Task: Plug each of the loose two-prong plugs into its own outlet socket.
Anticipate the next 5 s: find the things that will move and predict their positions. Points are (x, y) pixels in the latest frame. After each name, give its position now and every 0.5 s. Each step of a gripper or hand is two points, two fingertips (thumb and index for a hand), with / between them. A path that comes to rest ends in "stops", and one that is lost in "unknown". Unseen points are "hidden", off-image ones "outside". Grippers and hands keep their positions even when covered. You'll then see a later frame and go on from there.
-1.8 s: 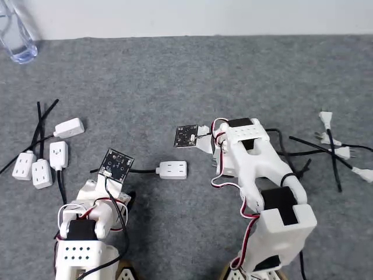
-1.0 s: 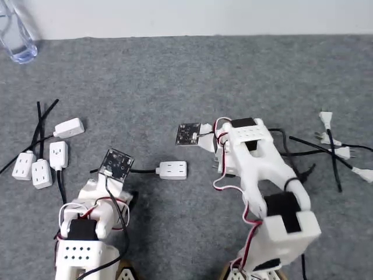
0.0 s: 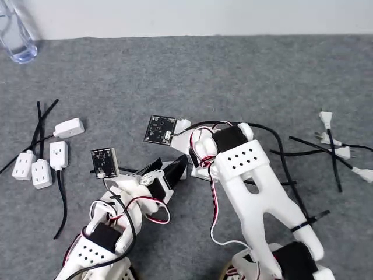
white two-prong plug: (202, 165) (202, 166) (201, 163) (189, 161) hidden hidden hidden (180, 162) (179, 164) stops
left gripper: (160, 157)/(186, 155) (160, 157)/(186, 155) (160, 157)/(185, 155) (158, 157)/(184, 154) (153, 157)/(179, 152) (126, 156)/(149, 146) (75, 166)/(96, 149) (73, 163)/(94, 147) stops
right gripper: (206, 159)/(202, 172) (205, 159)/(202, 173) (203, 156)/(200, 170) (192, 153)/(191, 167) (190, 151)/(189, 165) (190, 152)/(189, 166) (189, 156)/(192, 170) (182, 154)/(186, 167) (181, 158)/(188, 173) stops

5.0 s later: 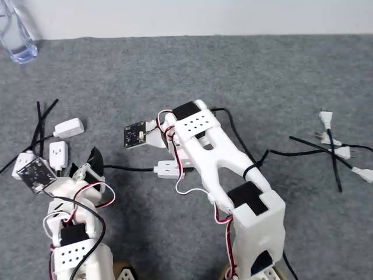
white outlet socket: (170, 169) (170, 171) (169, 171) (168, 174) (166, 177) (165, 177) (172, 184) (189, 154) (203, 110) (198, 60) (200, 54)
white two-prong plug: (177, 163) (177, 165) (176, 165) (176, 168) (173, 170) (172, 170) (178, 176) (198, 149) (216, 110) (213, 64) (212, 62)
right gripper: (179, 157)/(186, 171) (178, 159)/(185, 173) (177, 159)/(184, 173) (173, 163)/(181, 181) (167, 167)/(176, 190) (166, 168)/(173, 191) (173, 174)/(180, 193) (195, 144)/(198, 162) (214, 103)/(216, 114) (210, 61)/(216, 49) (205, 58)/(208, 43)
human hand: outside outside outside outside outside outside outside outside outside (263, 279)/(270, 266) (231, 279)/(224, 249)

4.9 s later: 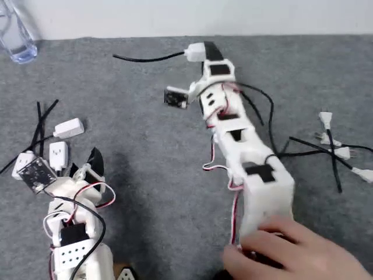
white outlet socket: (200, 52) (199, 58) (200, 61) (206, 60) (216, 54) (218, 48) (214, 49) (209, 53) (205, 58) stops
white two-prong plug: (213, 61) (211, 65) (212, 67) (218, 64) (229, 57) (232, 51) (227, 53) (222, 59) (217, 65) stops
left gripper: (73, 163)/(94, 147) (74, 162)/(96, 147) (75, 162)/(97, 147) (75, 162)/(97, 147) (75, 162)/(97, 147) (75, 162)/(97, 147) (75, 163)/(98, 150) (76, 165)/(99, 154) (77, 166)/(101, 159) (66, 167)/(90, 161) (51, 168)/(75, 162)
right gripper: (205, 57)/(208, 41) (202, 64)/(206, 48) (205, 63)/(211, 47) (215, 51)/(226, 32) (229, 42)/(243, 17) (230, 47)/(245, 25) (239, 56)/(259, 39) (260, 64)/(290, 47) (281, 72)/(320, 54) (276, 114)/(313, 103) (264, 164)/(297, 163)
human hand: (236, 279)/(226, 251) (209, 278)/(215, 240) (205, 278)/(213, 238) (238, 279)/(225, 248) (300, 278)/(272, 235) (287, 278)/(265, 254) outside outside outside outside outside

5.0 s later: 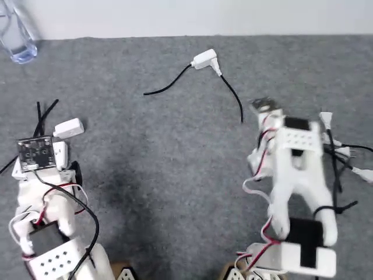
white outlet socket: (69, 128) (69, 128) (69, 128) (69, 128) (68, 127) (68, 122) (76, 111) (109, 119) (149, 131) (176, 144) (183, 161)
left gripper: (51, 168)/(75, 162) (52, 151)/(72, 154) (52, 134)/(68, 147) (54, 124)/(67, 141) (59, 118)/(68, 136) (64, 114)/(70, 130) (73, 104)/(79, 120) (108, 111)/(112, 128) (150, 123)/(150, 141) (178, 136)/(176, 155) (185, 154)/(184, 173)
right gripper: (264, 164)/(297, 163) (254, 176)/(286, 172) (244, 187)/(274, 180) (239, 192)/(269, 184) (238, 193)/(269, 184) (238, 193)/(269, 184) (238, 193)/(269, 184) (246, 190)/(278, 183) (256, 186)/(289, 181) (263, 183)/(296, 180) (263, 183)/(297, 179)

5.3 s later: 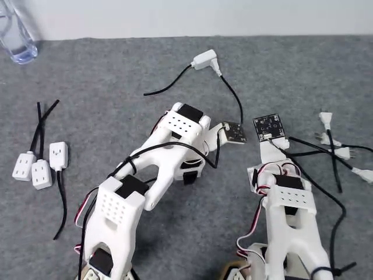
white outlet socket: (188, 171) (186, 179) (185, 187) (185, 198) (186, 198) (185, 192) (185, 181) (185, 169) (186, 164) (188, 165) (189, 166)
left gripper: (189, 164)/(188, 184) (188, 172)/(186, 194) (187, 180)/(185, 204) (186, 188)/(182, 209) (186, 189)/(184, 209) (186, 184)/(185, 205) (186, 173)/(185, 193) (186, 161)/(185, 180) (186, 156)/(186, 175) (187, 157)/(189, 178) (188, 157)/(195, 181)

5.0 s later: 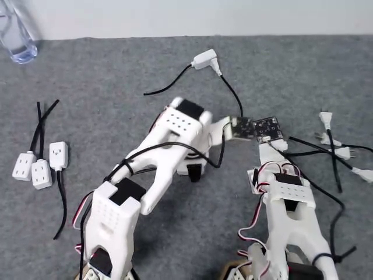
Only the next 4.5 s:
left gripper: (188, 157)/(195, 181) (186, 154)/(207, 173) (138, 110)/(172, 122) (91, 115)/(130, 119) (69, 139)/(110, 137) (78, 162)/(115, 160) (85, 168)/(118, 167) (88, 168)/(118, 165) (95, 163)/(116, 160) (104, 157)/(114, 155)
right gripper: (264, 183)/(297, 179) (269, 175)/(302, 171) (263, 181)/(297, 177) (265, 176)/(298, 172) (268, 161)/(302, 158) (269, 150)/(306, 145) (268, 160)/(305, 151) (281, 155)/(316, 150) (293, 149)/(327, 150) (296, 146)/(331, 152)

